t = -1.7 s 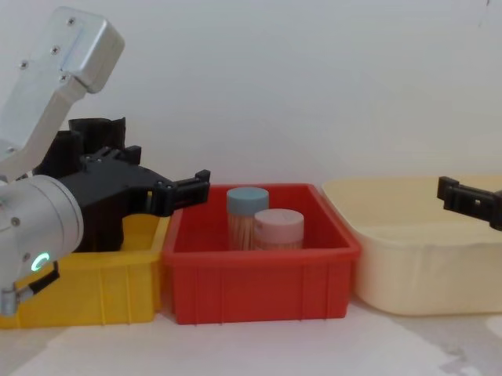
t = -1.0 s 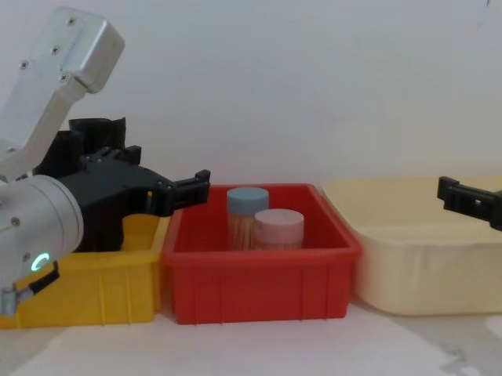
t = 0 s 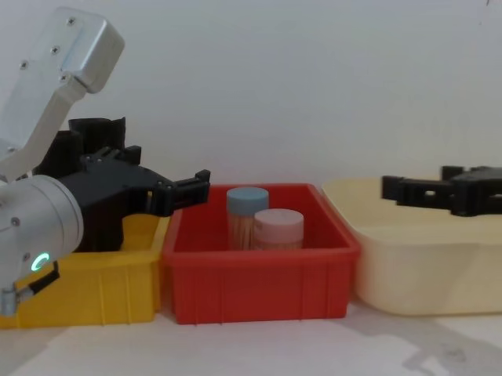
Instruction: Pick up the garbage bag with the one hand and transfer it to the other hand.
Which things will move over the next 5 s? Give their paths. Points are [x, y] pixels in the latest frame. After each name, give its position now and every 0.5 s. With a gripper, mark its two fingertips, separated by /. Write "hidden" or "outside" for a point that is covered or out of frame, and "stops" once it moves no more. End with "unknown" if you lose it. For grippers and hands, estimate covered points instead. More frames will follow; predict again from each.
pink-lidded toothpick jar: [278, 251] [278, 251] [278, 251] [278, 251] [278, 251] [277, 251] [274, 251] [279, 229] [318, 153] [397, 122] [439, 188]
robot's right gripper: [386, 186]/[442, 171] [328, 204]/[375, 185] [293, 208]/[336, 187] [272, 214]/[314, 190] [256, 223]/[297, 196] [250, 237]/[289, 209] [254, 239]/[280, 219] [256, 224]/[283, 205] [292, 136]/[320, 119] [380, 81]/[411, 66] [428, 129]/[459, 112]

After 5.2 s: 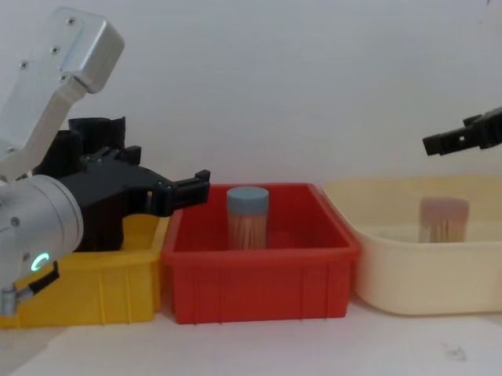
pink-lidded toothpick jar: [443, 237] [435, 230] stops
black garbage bag roll: [64, 213] [64, 213] [64, 213] [64, 213] [64, 213] [64, 213] [64, 213] [66, 213] [69, 213] [73, 212] [96, 173]
robot's left gripper: [143, 147]/[209, 172] [144, 147]/[209, 172] [148, 155]/[212, 181] [95, 188]/[163, 214] [13, 185]/[90, 207] outside/[56, 185] outside/[70, 175] [38, 170]/[102, 183] [59, 176]/[114, 187] [75, 180]/[105, 186] [96, 148]/[121, 152]
robot's right gripper: [428, 145]/[463, 125] [428, 165]/[471, 139] [429, 170]/[472, 144] stops

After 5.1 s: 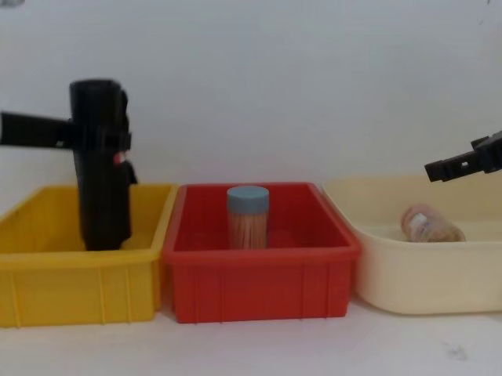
black garbage bag roll: [102, 163] [166, 108] [213, 110] [227, 112] [231, 112] [244, 110] [267, 113] [283, 109] [286, 104] [283, 101] [281, 100]
robot's left gripper: [104, 134]/[127, 138] [167, 78]/[190, 79] [216, 80]/[238, 81] [231, 81]/[252, 83] [234, 81]/[256, 83] [244, 80]/[266, 80] [269, 86]/[290, 83] [284, 79]/[305, 75] [288, 74]/[309, 70] stops
robot's right gripper: [429, 172]/[472, 146] [429, 172]/[472, 146] [429, 172]/[472, 146] [405, 161]/[446, 138] [348, 146]/[383, 128] [317, 142]/[350, 128] [306, 139]/[340, 126] [290, 140]/[323, 128] [261, 155]/[293, 143] [243, 157]/[271, 146] [243, 154]/[261, 147]

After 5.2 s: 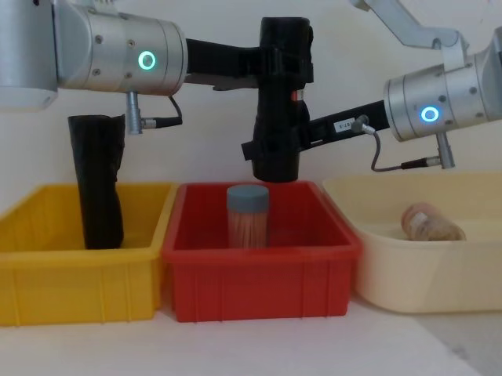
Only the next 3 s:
pink-lidded toothpick jar: [434, 230] [434, 230] [434, 230] [453, 228] [451, 228] [446, 228] [445, 229]
black garbage bag roll: [281, 99] [306, 98] [371, 107] [398, 174] [401, 196] stops
robot's left gripper: [290, 72]/[312, 67] [281, 75]/[325, 65] [275, 75]/[328, 63] stops
robot's right gripper: [245, 153]/[263, 146] [269, 148]/[288, 142] [338, 153]/[358, 146] [377, 172]/[404, 159] [383, 185]/[414, 167] [390, 184]/[421, 165] [430, 173]/[467, 157]

